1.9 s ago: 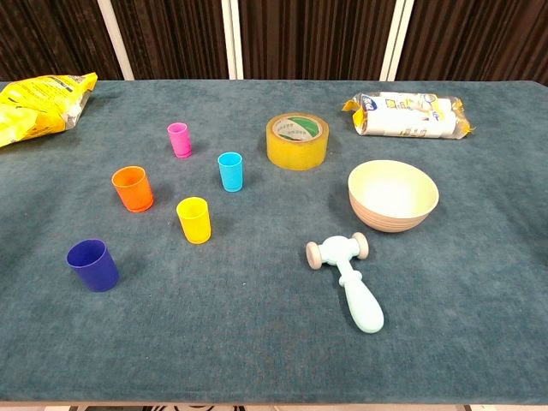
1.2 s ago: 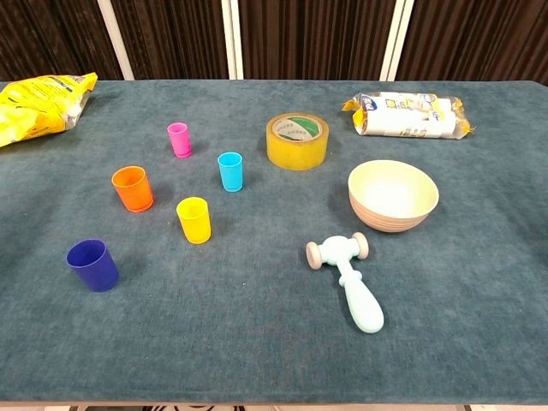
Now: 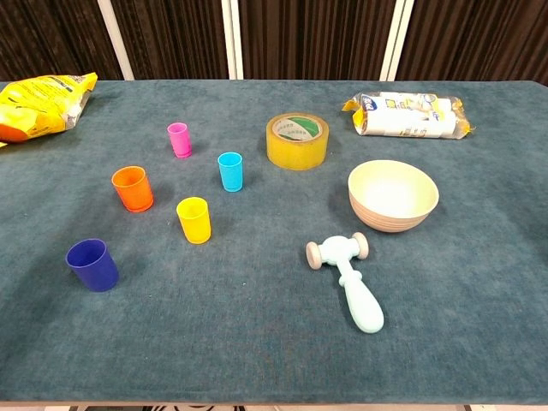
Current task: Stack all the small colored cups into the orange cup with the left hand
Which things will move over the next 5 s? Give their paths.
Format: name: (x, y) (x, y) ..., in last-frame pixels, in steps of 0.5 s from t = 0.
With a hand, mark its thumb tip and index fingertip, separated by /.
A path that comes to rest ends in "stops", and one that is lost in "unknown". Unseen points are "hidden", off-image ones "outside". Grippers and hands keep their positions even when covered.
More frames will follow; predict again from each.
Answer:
dark blue cup: (93, 265) (93, 265) (93, 265) (96, 263) (96, 262) (83, 127) (110, 124) (128, 151) (131, 174) (132, 187) (132, 187)
left robot hand: (0, 218)/(27, 137) (39, 269)/(87, 195) (67, 276)/(107, 226) (84, 273)/(114, 241) (87, 272)/(115, 244) (75, 137)/(96, 107) (105, 132)/(122, 106) (123, 158)/(140, 134) (123, 172)/(152, 130) (135, 189)/(173, 138) (163, 213)/(202, 170)

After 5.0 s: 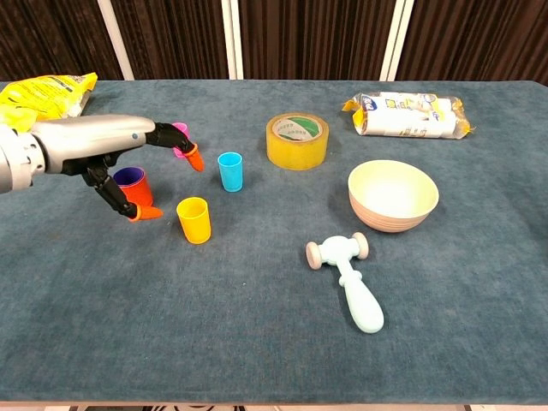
yellow cup: (194, 220) (194, 220) (193, 219) (181, 185) (132, 163) (104, 158) (120, 164) (132, 186) stops
left robot hand: (163, 213)/(202, 170) (173, 226)/(204, 191) (186, 225)/(207, 205) (176, 189)/(194, 171) (127, 166)/(144, 149) (98, 161)/(115, 144) (112, 164)/(132, 141) (113, 171)/(149, 121) (173, 146)/(203, 98) (205, 166)/(233, 128) (216, 174)/(237, 144)

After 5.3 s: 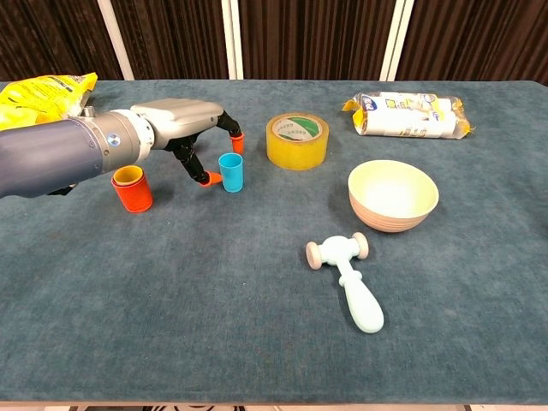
light blue cup: (231, 172) (230, 172) (219, 160) (170, 130) (123, 144) (120, 168) (131, 184) stops
left robot hand: (222, 178)/(239, 154) (228, 176)/(241, 159) (218, 163)/(230, 148) (168, 132)/(182, 118) (118, 147)/(134, 131) (112, 166)/(135, 142) (121, 156)/(154, 114) (134, 125)/(160, 80) (159, 122)/(177, 87) (171, 142)/(187, 112) (175, 149)/(185, 127)

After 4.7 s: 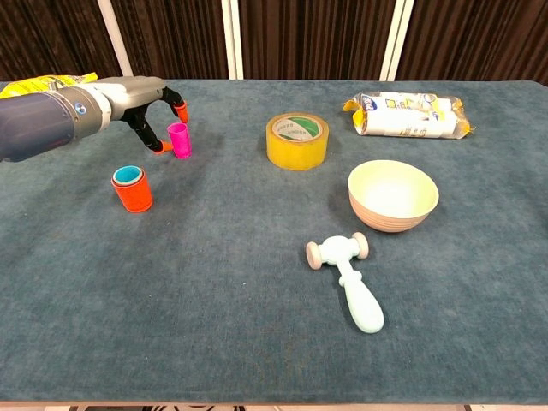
pink cup: (179, 140) (180, 140) (180, 142) (184, 116) (159, 99) (75, 117) (100, 139) (113, 154) (119, 164) (130, 183) (130, 183)
left robot hand: (173, 146)/(185, 122) (176, 151)/(186, 130) (182, 147)/(189, 137) (185, 122)/(195, 111) (158, 106)/(172, 95) (70, 122)/(92, 113) (96, 146)/(115, 136) (109, 161)/(127, 150) (112, 169)/(134, 157) (113, 182)/(156, 143) (51, 112)/(93, 50)

